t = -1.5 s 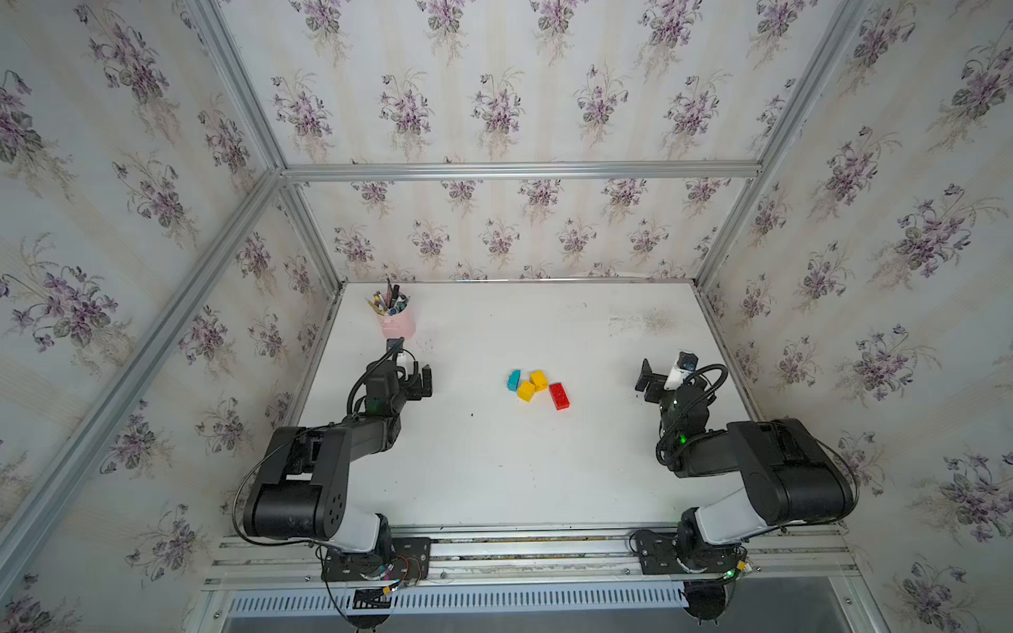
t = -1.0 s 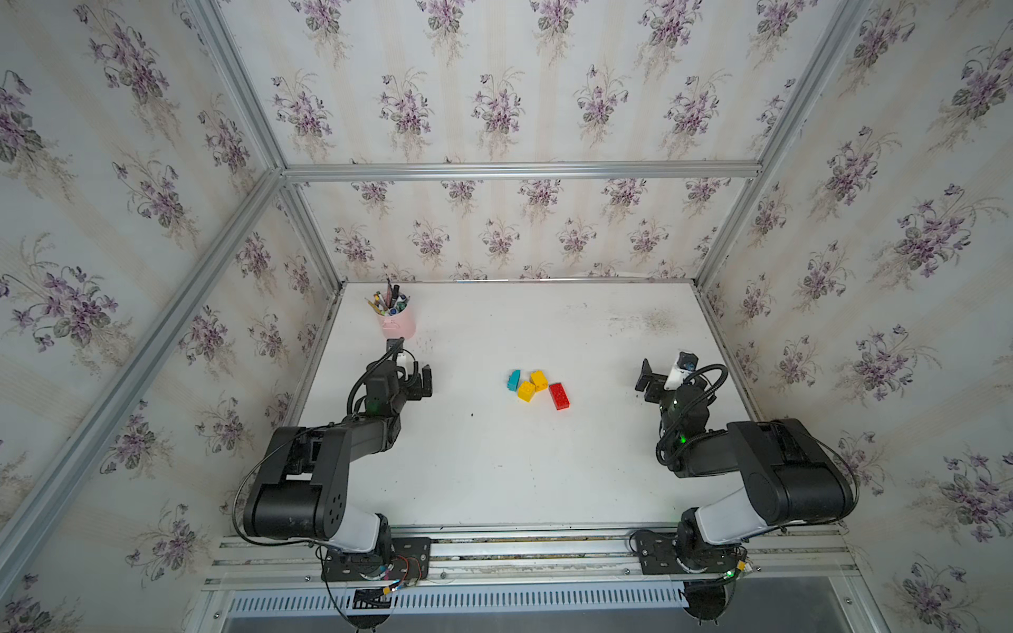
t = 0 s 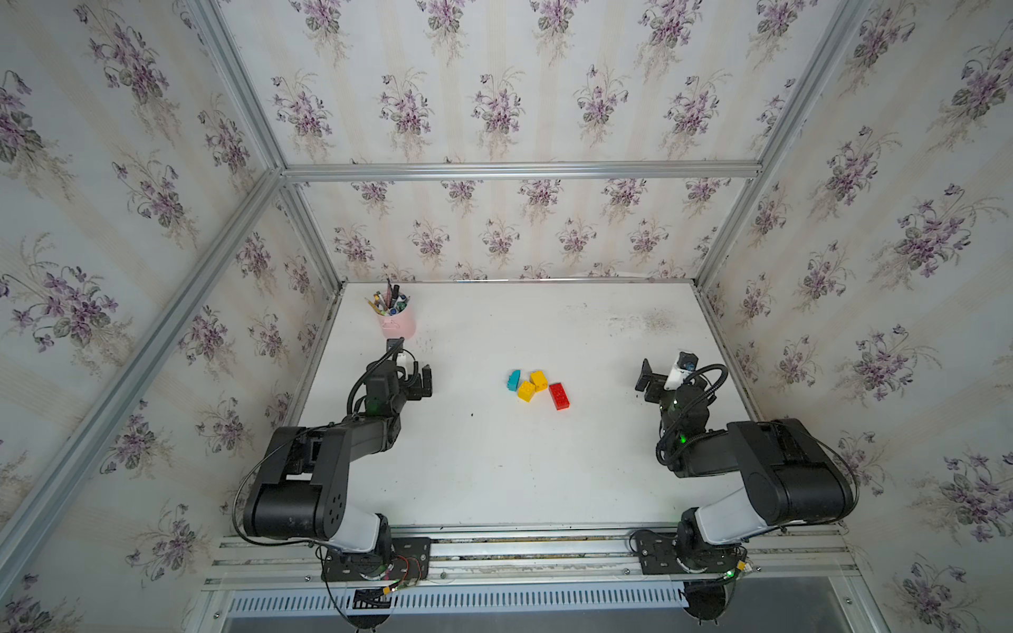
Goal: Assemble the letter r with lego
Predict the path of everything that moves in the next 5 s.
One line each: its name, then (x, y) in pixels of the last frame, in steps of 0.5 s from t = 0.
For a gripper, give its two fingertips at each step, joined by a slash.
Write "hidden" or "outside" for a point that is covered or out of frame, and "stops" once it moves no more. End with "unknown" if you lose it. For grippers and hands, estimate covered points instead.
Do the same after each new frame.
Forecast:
yellow lego brick: (538, 380) (538, 380) (538, 380) (538, 380) (538, 380) (538, 380) (538, 380) hidden hidden (551, 391) (562, 402)
robot's left gripper: (391, 367)/(428, 368) (334, 324)/(381, 311) (392, 355)/(434, 349) (415, 376)/(455, 372) (410, 385)/(448, 380) (415, 387)/(451, 383) (415, 388)/(451, 384) (416, 389)/(451, 385) (419, 390)/(455, 385) (447, 379)/(479, 375) (490, 371)/(517, 374)
robot's right gripper: (646, 361)/(686, 369) (674, 305)/(717, 313) (591, 349)/(620, 345) (522, 350)/(542, 343) (524, 366)/(543, 359) (526, 377)/(544, 370) (528, 378)/(543, 372) (532, 379)/(543, 375) (541, 372)/(551, 368) (548, 390)/(556, 386) (559, 405)/(566, 396)

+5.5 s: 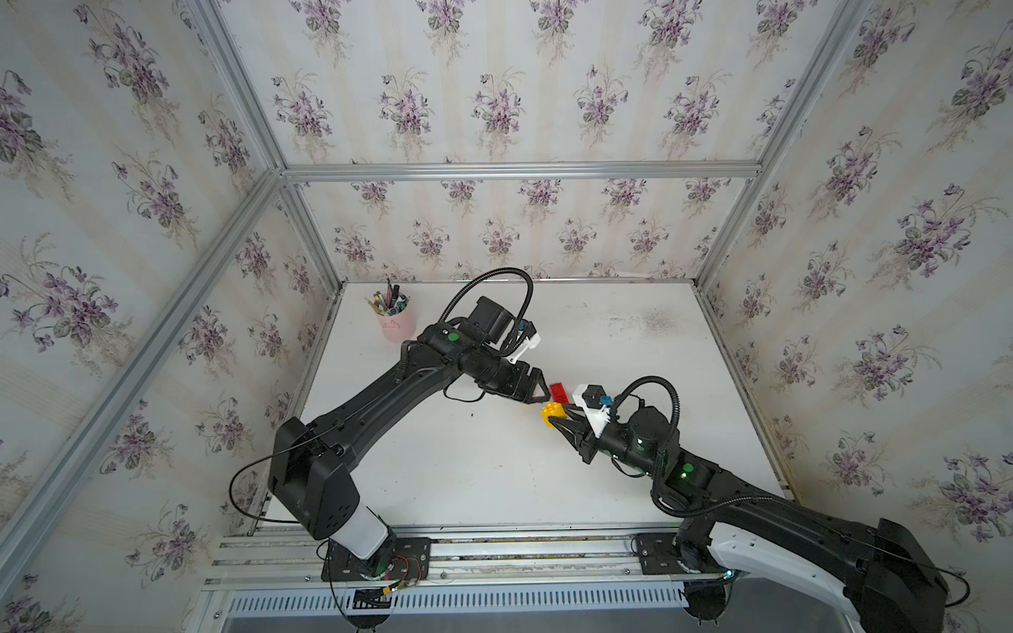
yellow lego brick: (554, 413) (552, 414) (551, 414) (551, 412) (500, 408) (482, 414) (493, 418) (494, 418) (494, 418) (494, 418) hidden
robot's left gripper: (523, 391)/(549, 397) (532, 402)/(555, 407) (541, 410)/(558, 414) (547, 411)/(557, 413) (496, 395)/(508, 399) (467, 410)/(479, 412) (487, 414)/(498, 415) (479, 408)/(514, 410) (409, 398)/(447, 382) (400, 409)/(436, 391) (404, 412)/(436, 395)
robot's right gripper: (550, 417)/(558, 407) (546, 421)/(553, 410) (546, 418)/(554, 408) (546, 419)/(557, 405) (567, 423)/(588, 401) (563, 407)/(583, 392) (558, 403)/(580, 389) (553, 402)/(575, 388) (507, 398)/(526, 388) (484, 400)/(503, 398) (481, 412)/(501, 410)

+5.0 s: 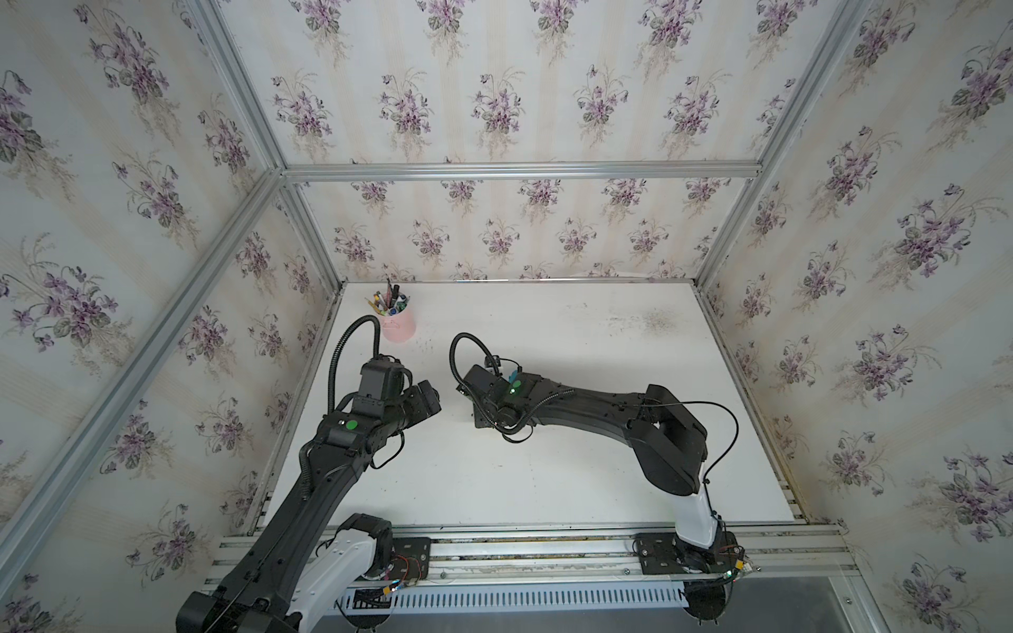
robot's right gripper: (481, 412)/(501, 410) (483, 412)/(503, 409) (489, 410)/(503, 408) (490, 410)/(501, 409) (490, 411)/(501, 409) (493, 402)/(504, 399) (514, 375)/(524, 371) (516, 385)/(522, 376) stops

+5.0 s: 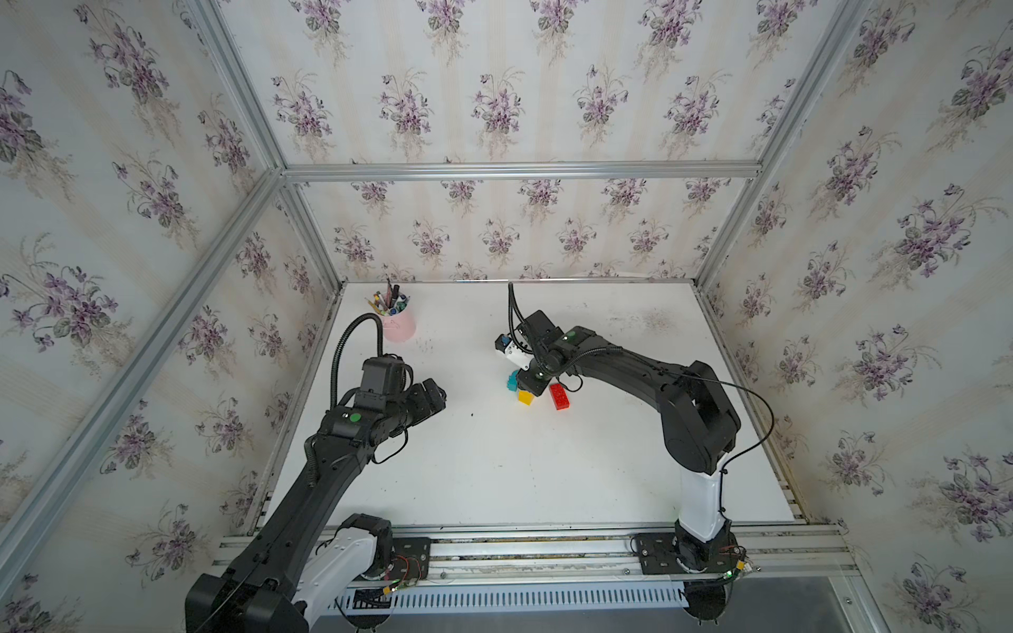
robot's left gripper: (414, 412)/(444, 394) (414, 413)/(444, 396) (414, 414)/(444, 396) (413, 416)/(443, 398) (412, 416)/(443, 398) (412, 418)/(443, 400) (412, 418)/(442, 400) (411, 412)/(442, 394) (415, 393)/(447, 379) (430, 392)/(464, 382) (429, 397)/(462, 386)
robot's right gripper: (521, 385)/(527, 377) (520, 385)/(526, 376) (522, 386)/(528, 378) (524, 386)/(530, 378) (514, 382)/(521, 374) (511, 385)/(518, 377) (515, 406)/(532, 385) (539, 368)/(561, 350) (597, 368)/(605, 365) (567, 387)/(586, 382) (551, 402)/(575, 394)

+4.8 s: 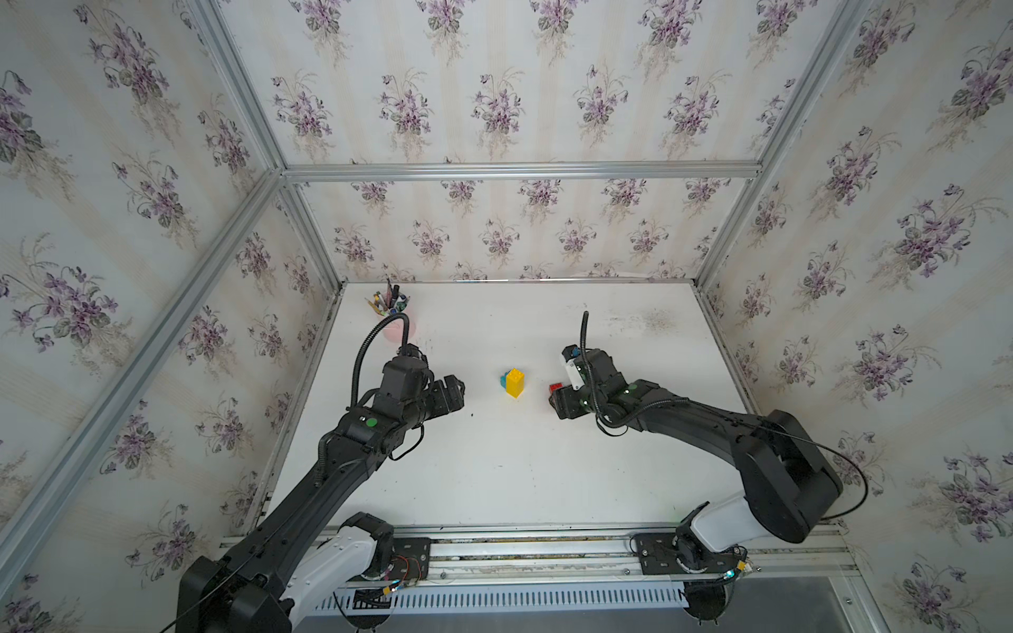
red lego brick: (559, 396) (559, 396) hidden (538, 426) (540, 430) stops
robot's left gripper: (429, 397)/(463, 386) (429, 399)/(462, 388) (427, 400)/(461, 389) (425, 395)/(460, 384) (432, 389)/(466, 378) (435, 398)/(469, 386) (437, 398)/(470, 385) (455, 399)/(475, 389) (471, 400)/(484, 392) stops
robot's right gripper: (551, 400)/(577, 392) (552, 400)/(573, 393) (553, 396)/(566, 391) (548, 406)/(556, 399) (538, 435)/(544, 426) (539, 440)/(546, 428) (535, 412)/(545, 399) (520, 327)/(527, 322) (514, 339)/(515, 338) (525, 359)/(525, 358) (505, 378)/(505, 377)

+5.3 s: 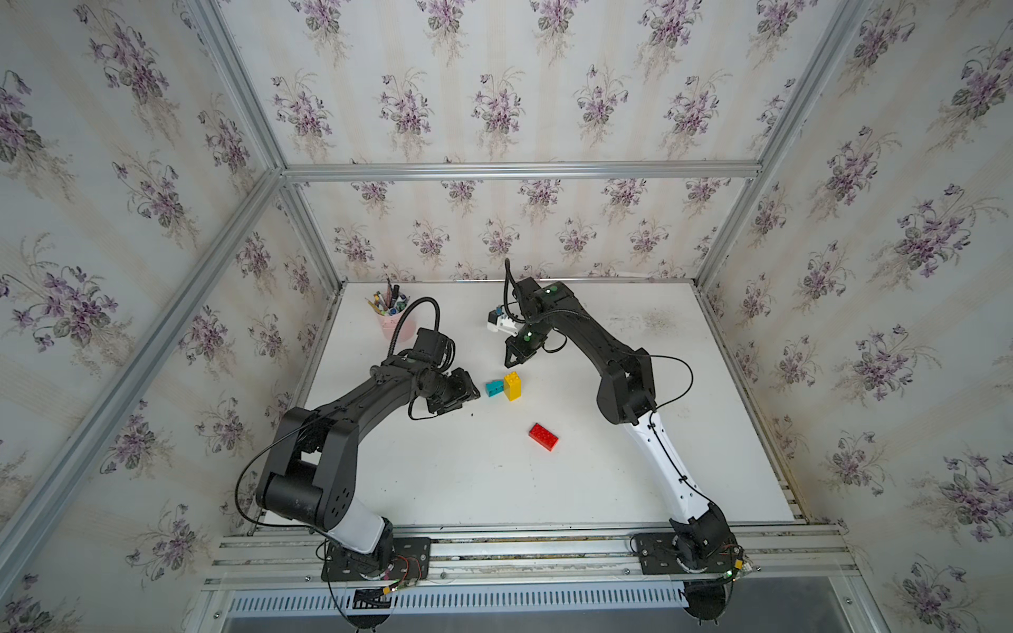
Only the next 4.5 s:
robot's left gripper: (462, 404)/(479, 395) (471, 383)/(484, 378) (476, 367)/(494, 366) (485, 375)/(497, 376) (480, 388)/(492, 389) (479, 383)/(486, 384) (488, 386)/(490, 386) (491, 388)/(492, 388) (489, 392)/(490, 392) (494, 379)/(494, 379)
robot's right gripper: (508, 365)/(508, 364) (534, 311)/(534, 311) (573, 333)/(573, 333) (585, 340)/(586, 339) (589, 342)/(591, 341) (593, 348)/(594, 346) (594, 350)/(596, 349) stops

